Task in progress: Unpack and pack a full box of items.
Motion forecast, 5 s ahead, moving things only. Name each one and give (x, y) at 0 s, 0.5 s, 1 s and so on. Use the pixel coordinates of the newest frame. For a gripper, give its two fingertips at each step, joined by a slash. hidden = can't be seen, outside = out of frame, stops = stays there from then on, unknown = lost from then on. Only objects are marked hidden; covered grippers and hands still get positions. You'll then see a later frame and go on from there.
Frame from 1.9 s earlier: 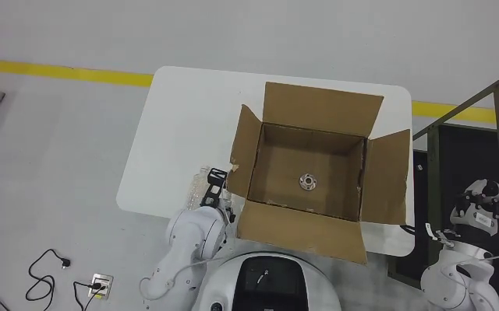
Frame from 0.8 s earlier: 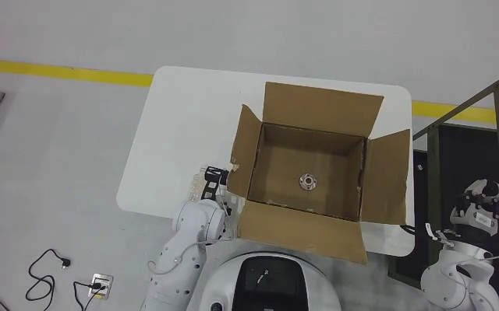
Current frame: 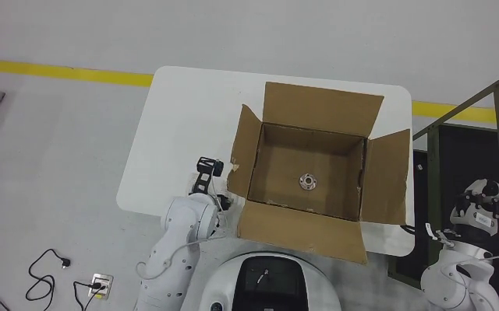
round metal flange: (308, 182) (308, 182) (308, 182) (311, 183) (313, 183) (316, 184) stops
robot's left gripper: (193, 191)/(235, 202) (163, 167)/(215, 174) (161, 142)/(218, 152) (161, 133)/(220, 143) stops
robot's right gripper: (482, 178)/(482, 178) (486, 175)/(487, 175) (476, 143)/(476, 143) (405, 154)/(405, 154) (405, 154)/(405, 154) (405, 154)/(405, 154) (405, 154)/(405, 154) (403, 154)/(403, 154) (363, 147)/(364, 147) (349, 147)/(350, 147) (320, 151)/(320, 151)

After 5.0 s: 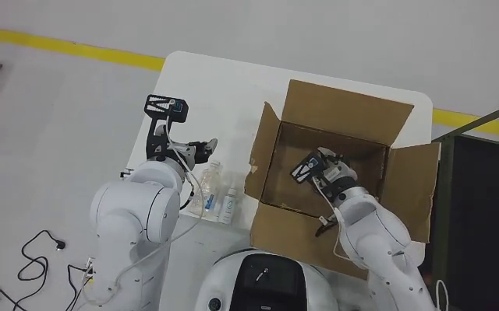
robot's right gripper: (320, 151)/(320, 151) (321, 152)/(321, 152) (325, 156)/(325, 155) (327, 170)/(327, 170) (321, 185)/(333, 172) (318, 190)/(329, 178) (318, 190)/(327, 180) (316, 190)/(325, 180) (318, 188)/(323, 182) (319, 181)/(324, 176) (335, 166)/(341, 160)

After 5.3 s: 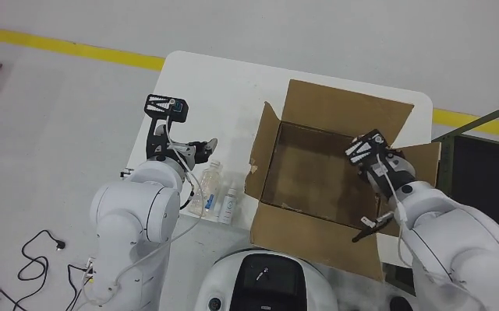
round metal flange: (362, 146) (368, 137) (411, 128) (480, 135) (483, 182) (458, 220) hidden hidden hidden (392, 232) (392, 232)
robot's right gripper: (359, 151)/(367, 145) (366, 142)/(375, 137) (411, 125)/(423, 121) (482, 135)/(496, 132) (489, 184)/outside (460, 225)/(470, 224) (426, 225)/(434, 224) (422, 225)/(430, 224) (404, 234)/(411, 233) (395, 234)/(402, 233) (393, 236)/(399, 234)

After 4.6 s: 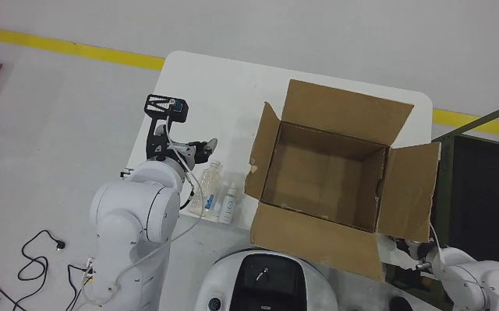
robot's left gripper: (161, 133)/(220, 143) (161, 133)/(220, 143) (161, 133)/(220, 143) (161, 133)/(220, 143) (161, 133)/(220, 143) (161, 133)/(220, 143) (161, 133)/(220, 143) (163, 147)/(214, 172) (175, 164)/(220, 193) (182, 175)/(223, 198) (180, 178)/(218, 202)
robot's right gripper: (394, 234)/(401, 233) (392, 235)/(400, 233) (384, 233)/(428, 228) (438, 183)/(448, 183) (444, 177)/(444, 177) (472, 157)/(472, 158) stops

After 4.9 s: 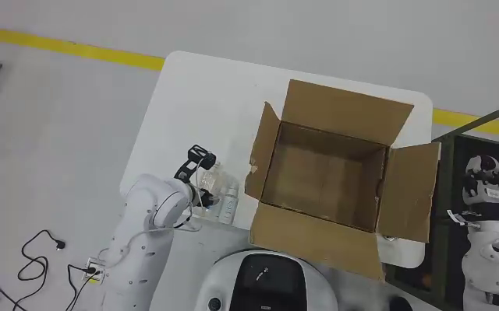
clear plastic bottle: (207, 190) (207, 190) (207, 190) (207, 190) (207, 190) (207, 190) (207, 190) (207, 189) (202, 183) (191, 165) (191, 121)
robot's left gripper: (182, 178)/(220, 203) (167, 177)/(206, 199) (174, 179)/(214, 196) (178, 179)/(217, 197) (180, 180)/(218, 198) (182, 182)/(220, 199) (184, 184)/(222, 201) (186, 185)/(220, 200) (194, 187)/(212, 195) (176, 173)/(196, 179) (175, 116)/(200, 127)

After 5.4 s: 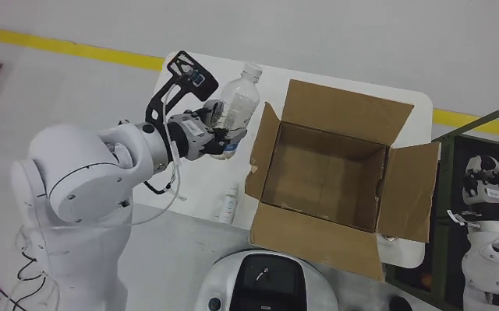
clear plastic bottle: (235, 113) (239, 115) (304, 150) (324, 166) (331, 176) (332, 176) (323, 173) (317, 173) (307, 174) stops
robot's left gripper: (224, 112)/(245, 133) (228, 114)/(250, 136) (297, 141)/(315, 168) (313, 170)/(331, 191) (320, 177)/(339, 195) (320, 178)/(341, 189) (311, 176)/(333, 185) (306, 179)/(328, 185) (296, 182)/(318, 187) (294, 176)/(315, 181) (289, 175)/(324, 183)
robot's right gripper: (474, 155)/(475, 155) (460, 162)/(461, 162) (428, 171)/(429, 171) (441, 169)/(441, 170) (449, 168)/(450, 169) (459, 168)/(459, 168) (461, 167)/(461, 167) (464, 164)/(465, 164) stops

